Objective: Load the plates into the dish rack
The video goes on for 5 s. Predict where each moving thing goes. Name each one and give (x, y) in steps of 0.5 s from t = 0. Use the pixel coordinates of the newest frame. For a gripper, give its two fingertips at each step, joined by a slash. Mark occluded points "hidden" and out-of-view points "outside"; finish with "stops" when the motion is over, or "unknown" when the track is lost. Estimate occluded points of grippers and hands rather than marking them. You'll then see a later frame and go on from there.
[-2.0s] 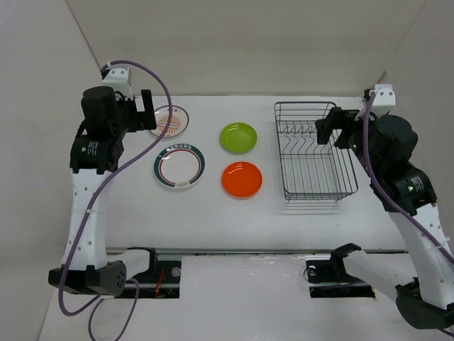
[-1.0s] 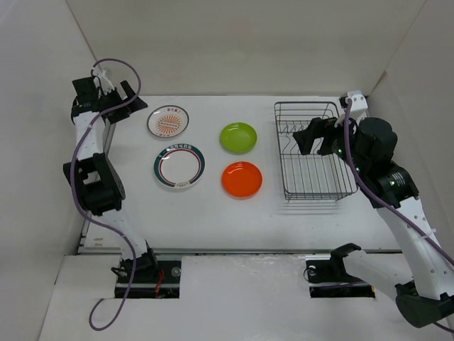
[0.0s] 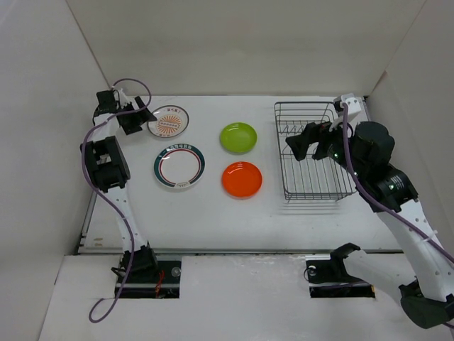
white plate with orange sunburst: (168, 121) (168, 121) (175, 122) (178, 108) (193, 100) (213, 117) (260, 114) (298, 121) (304, 124) (300, 127) (296, 130)
robot's left gripper: (142, 128)/(156, 119) (151, 129)/(158, 124) (157, 128)/(158, 128) (161, 115)/(161, 114) (168, 98)/(168, 97) (192, 109)/(192, 109) (189, 106)/(194, 108) (156, 105)/(178, 101) (147, 108)/(171, 104) stops
robot's right gripper: (287, 137)/(311, 130) (274, 145)/(298, 136) (265, 151)/(288, 142) (261, 157)/(284, 150) (249, 140)/(271, 131) (226, 124)/(240, 116) (261, 118)/(262, 118) (313, 124)/(315, 124) (315, 124)/(317, 124) (309, 126)/(311, 126) (301, 123)/(312, 124)

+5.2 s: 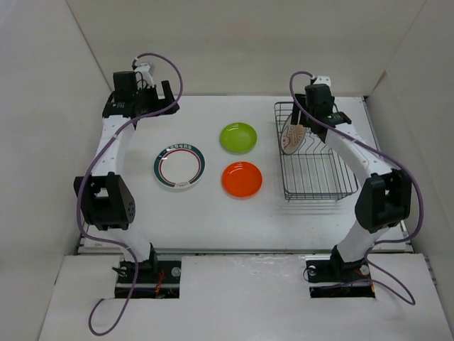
green plate: (238, 138) (238, 138) (238, 138) (240, 139) (243, 141) (226, 119) (227, 123) (231, 131) (239, 122) (293, 98) (323, 108)
robot's left gripper: (156, 108)/(179, 106) (211, 119)/(227, 121) (213, 130)/(225, 130) (218, 132)/(226, 131) (231, 136)/(231, 136) (212, 116)/(212, 116) (211, 107)/(211, 107) (216, 117)/(217, 117) (210, 110)/(217, 115) (192, 105)/(211, 111) (188, 106)/(208, 111)
robot's right gripper: (298, 117)/(319, 119) (299, 114)/(325, 114) (296, 123)/(321, 118) (294, 134)/(319, 129) (294, 136)/(318, 131) (288, 142)/(311, 137) (257, 131)/(276, 125) (239, 132)/(256, 125) (237, 133)/(239, 133) (309, 106)/(311, 106) (330, 117)/(332, 117)

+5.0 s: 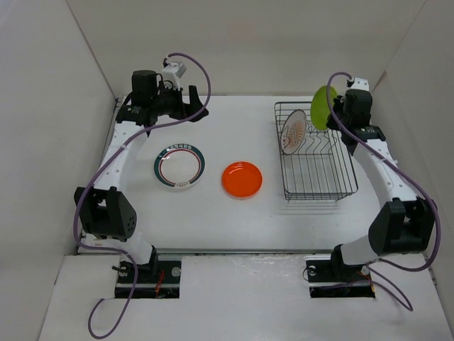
green plate: (324, 108) (316, 120) (307, 132) stops
orange plate: (242, 180) (242, 180) (242, 180) (242, 180) (242, 180) (242, 180) (244, 180) (246, 171) (246, 152) (248, 143) (264, 131)
robot's left gripper: (188, 106)/(208, 111) (188, 107)/(208, 112) (188, 107)/(208, 112) (197, 116)/(215, 122) (225, 146)/(240, 153) (230, 157)/(244, 165) (233, 165)/(239, 169) (235, 166)/(236, 166) (230, 124)/(230, 124) (234, 125)/(235, 125) (233, 120)/(235, 123)
robot's right gripper: (330, 117)/(332, 118) (323, 131)/(325, 132) (316, 133)/(327, 136) (327, 125)/(350, 132) (324, 111)/(351, 115) (316, 118)/(342, 117) (316, 119)/(341, 117) (313, 123)/(337, 122) (295, 140)/(314, 133) (262, 151)/(276, 139) (255, 147)/(256, 146)

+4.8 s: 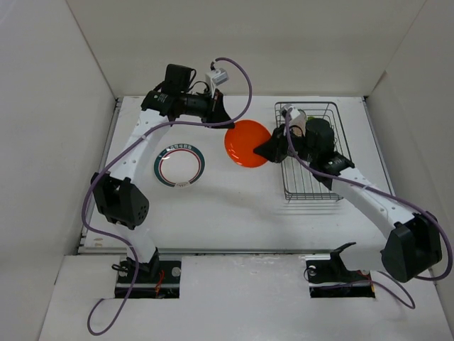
orange plate: (248, 143) (291, 110) (344, 106) (331, 119) (326, 123) (318, 130) (314, 135) stops
white plate with teal rim: (179, 166) (179, 166) (179, 166) (179, 166) (179, 166) (179, 166) (179, 166) (180, 166) (182, 166) (187, 165) (188, 154)
robot's left gripper: (235, 124)/(235, 125) (219, 114)/(235, 124) (210, 116)/(230, 124) (210, 116)/(230, 124) (210, 116)/(230, 124) (203, 114)/(224, 121) (156, 133)/(179, 136) (143, 160)/(164, 160) (157, 168)/(167, 168) (166, 164)/(167, 164) (166, 128)/(166, 129)
robot's right gripper: (254, 150)/(255, 149) (295, 118)/(298, 118) (349, 115)/(351, 115) (336, 126)/(339, 127) (330, 130)/(334, 130) (328, 128)/(341, 131) (337, 108)/(363, 115) (307, 118)/(329, 119) (281, 125)/(300, 117) (258, 142)/(274, 133) (221, 165)/(230, 152)

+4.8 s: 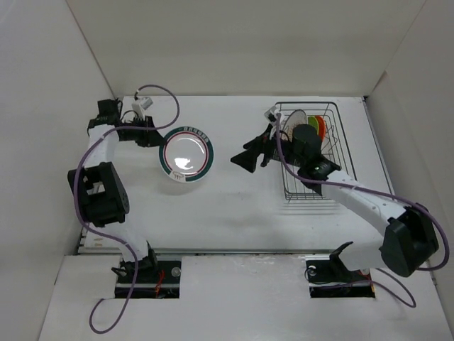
white plate with teal rim: (186, 154) (192, 153) (197, 153) (295, 97) (340, 99) (346, 110) (344, 115) (337, 124) (334, 129) stops
robot's left gripper: (166, 142)/(167, 142) (171, 134)/(172, 134) (170, 128)/(177, 138) (165, 126)/(182, 133) (161, 124)/(181, 129) (160, 125)/(181, 130) (160, 125)/(181, 130) (160, 125)/(181, 131) (160, 125)/(180, 131) (133, 108)/(160, 111) (85, 93)/(124, 94)
robot's right gripper: (231, 159)/(242, 146) (212, 160)/(221, 147) (208, 151)/(208, 150) (310, 94)/(311, 94) (359, 104)/(361, 105) (359, 116)/(361, 116) (356, 119)/(358, 119) (346, 124)/(348, 124) (338, 123)/(361, 124) (350, 93)/(382, 97) (371, 116)/(410, 120)

